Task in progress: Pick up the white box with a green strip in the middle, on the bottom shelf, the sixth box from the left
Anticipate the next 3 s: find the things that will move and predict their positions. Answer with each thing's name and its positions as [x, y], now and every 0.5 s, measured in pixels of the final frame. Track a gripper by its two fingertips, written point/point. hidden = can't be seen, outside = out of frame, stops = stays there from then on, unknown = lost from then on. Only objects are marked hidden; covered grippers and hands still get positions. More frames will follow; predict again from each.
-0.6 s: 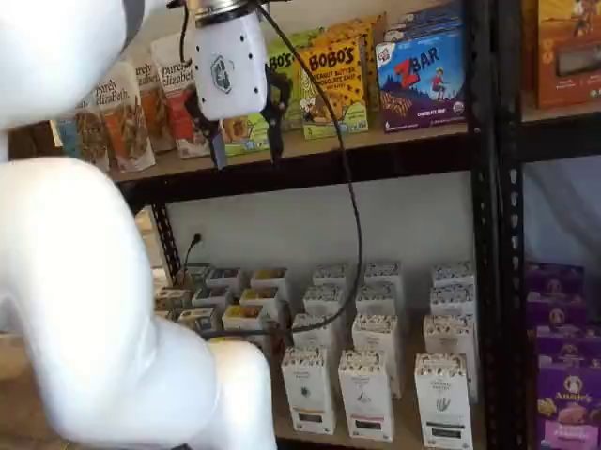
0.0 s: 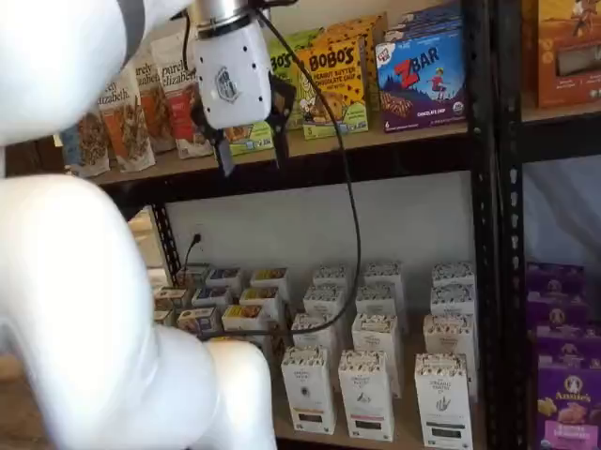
gripper: [229, 166]/[280, 158] [246, 203]/[295, 197] [265, 250]/[311, 247] [299, 303]/[343, 300] [322, 328]/[364, 326] [339, 338]/[380, 336] [360, 344]/[400, 341]

